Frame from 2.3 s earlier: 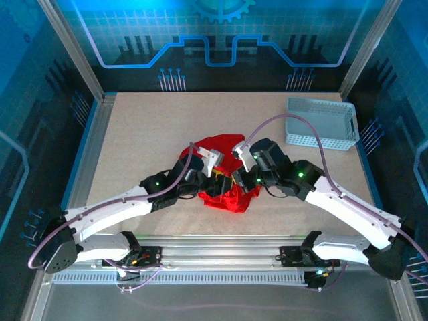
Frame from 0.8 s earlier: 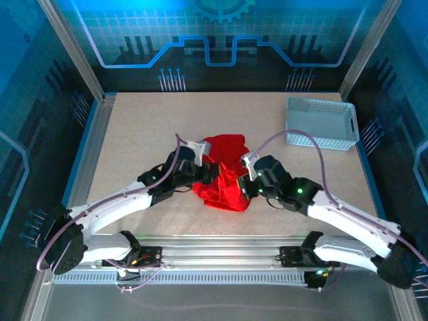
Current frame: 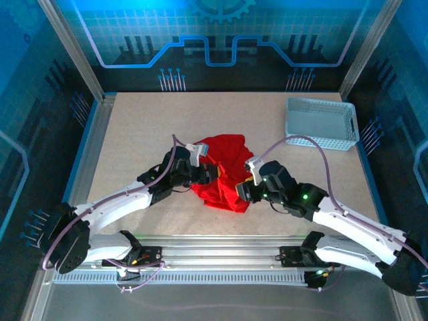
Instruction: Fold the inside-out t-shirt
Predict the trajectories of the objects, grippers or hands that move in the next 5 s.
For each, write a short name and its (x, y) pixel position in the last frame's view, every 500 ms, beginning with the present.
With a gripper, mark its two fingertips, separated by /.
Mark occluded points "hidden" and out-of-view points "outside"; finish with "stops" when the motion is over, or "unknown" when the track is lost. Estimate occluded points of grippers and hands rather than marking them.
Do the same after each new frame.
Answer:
robot's left gripper: (220, 171)/(220, 171) (222, 173)/(222, 173) (221, 174)/(221, 174) (221, 174)/(221, 174) (221, 175)/(222, 175) (222, 175)/(222, 175) (222, 175)/(222, 175) (218, 179)/(219, 179) stops
robot's right gripper: (239, 186)/(247, 181) (236, 180)/(238, 179) (243, 175)/(244, 174) (240, 183)/(244, 180) (236, 180)/(242, 177) (236, 178)/(238, 177) (245, 173)/(245, 172) (250, 176)/(250, 176) (236, 192)/(241, 189) (235, 197)/(241, 192) (240, 190)/(241, 190)

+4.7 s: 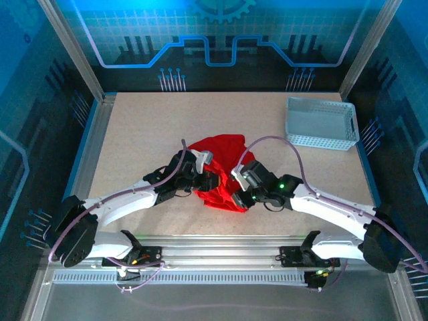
robot's left gripper: (220, 180)/(220, 180) (217, 180)/(220, 181) (207, 185)/(221, 190) (221, 182)/(236, 193) (231, 184)/(232, 184) (237, 184)/(237, 184) (238, 173)/(238, 173) (237, 168)/(237, 168) (226, 167)/(226, 167) (208, 171)/(208, 171) (210, 169)/(210, 169)
robot's right gripper: (236, 197)/(242, 192) (243, 181)/(243, 180) (247, 187)/(247, 187) (242, 189)/(243, 189) (246, 188)/(246, 187) (253, 180)/(254, 180) (249, 175)/(254, 174) (242, 176)/(247, 174) (233, 164)/(236, 163) (222, 170)/(228, 166) (213, 172)/(220, 166)

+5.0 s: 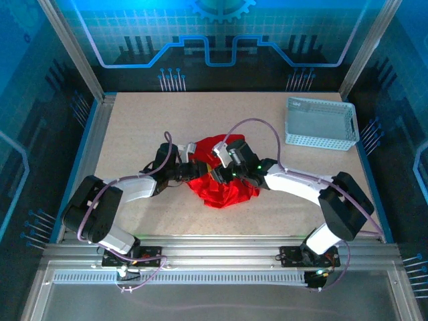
red t-shirt: (221, 171) (221, 171) (222, 171) (224, 172) (226, 173) (227, 173) (234, 168) (233, 167) (232, 165) (224, 167) (207, 172)
robot's left gripper: (210, 169)/(210, 169) (210, 169)/(210, 169) (207, 170)/(211, 168) (196, 166)/(205, 163) (172, 168)/(189, 163) (191, 169)/(191, 168) (224, 180)/(225, 180) (178, 160)/(190, 156) (186, 169)/(195, 163) (191, 152)/(192, 152) (179, 124)/(179, 124)
robot's right gripper: (213, 172)/(220, 166) (216, 170)/(221, 167) (222, 161)/(222, 161) (250, 163)/(251, 163) (288, 187)/(291, 188) (244, 181)/(262, 179) (251, 172)/(266, 175) (231, 167)/(249, 164) (222, 189)/(236, 183) (235, 162)/(236, 162) (247, 138)/(247, 138)

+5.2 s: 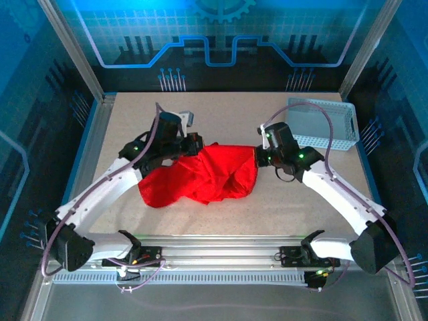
red t-shirt: (200, 174) (198, 175) (195, 176) (195, 176) (195, 176) (199, 176) (219, 173) (220, 181) stops
robot's left gripper: (201, 141)/(202, 141) (200, 153)/(201, 153) (167, 161)/(174, 159) (200, 167)/(219, 172) (203, 173)/(204, 173) (195, 161)/(196, 161) (194, 155)/(195, 155) (203, 175)/(203, 175) (202, 171)/(204, 171) (200, 172)/(207, 172) (201, 174)/(205, 174)
robot's right gripper: (257, 152)/(258, 152) (251, 163)/(263, 161) (242, 180)/(255, 179) (247, 159)/(247, 159) (243, 179)/(257, 179) (254, 172)/(254, 172) (276, 146)/(276, 146) (251, 162)/(261, 160) (218, 182)/(225, 179) (215, 161)/(223, 159) (219, 162)/(225, 160)

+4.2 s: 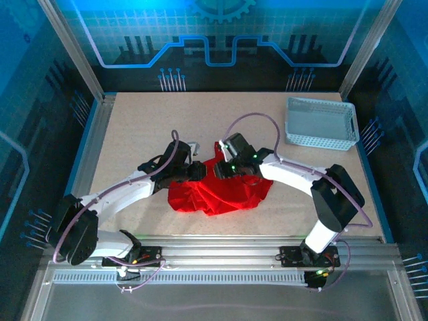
robot's left gripper: (201, 170)/(205, 170) (199, 173)/(207, 173) (201, 173)/(204, 173) (201, 171)/(204, 171) (201, 171)/(204, 171) (199, 170)/(202, 170) (197, 164)/(200, 163) (192, 163)/(200, 162) (203, 157)/(214, 160) (206, 169)/(206, 169) (186, 199)/(187, 199)
robot's right gripper: (217, 171)/(225, 168) (217, 163)/(225, 160) (216, 164)/(220, 161) (209, 168)/(213, 165) (209, 167)/(215, 163) (213, 166)/(214, 166) (224, 159)/(224, 158) (228, 159)/(229, 159) (210, 152)/(210, 152) (218, 159)/(229, 155) (217, 182)/(227, 178)

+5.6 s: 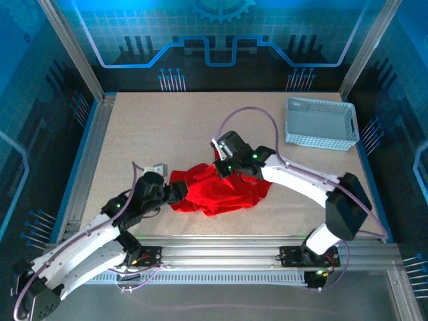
robot's left gripper: (172, 189)/(185, 186) (189, 174)/(207, 175) (208, 174)/(211, 175) (210, 161)/(210, 161) (200, 150)/(200, 150) (206, 153)/(206, 153) (207, 153)/(207, 153) (205, 157)/(211, 156) (196, 174)/(206, 173) (202, 178)/(205, 178) (204, 166)/(205, 166)
robot's right gripper: (218, 165)/(219, 165) (222, 170)/(222, 170) (220, 169)/(221, 169) (226, 159)/(227, 159) (229, 160)/(231, 158) (216, 172)/(226, 164) (206, 174)/(208, 172) (224, 180)/(225, 180) (230, 185)/(230, 185) (230, 185)/(230, 185) (233, 182)/(236, 182)

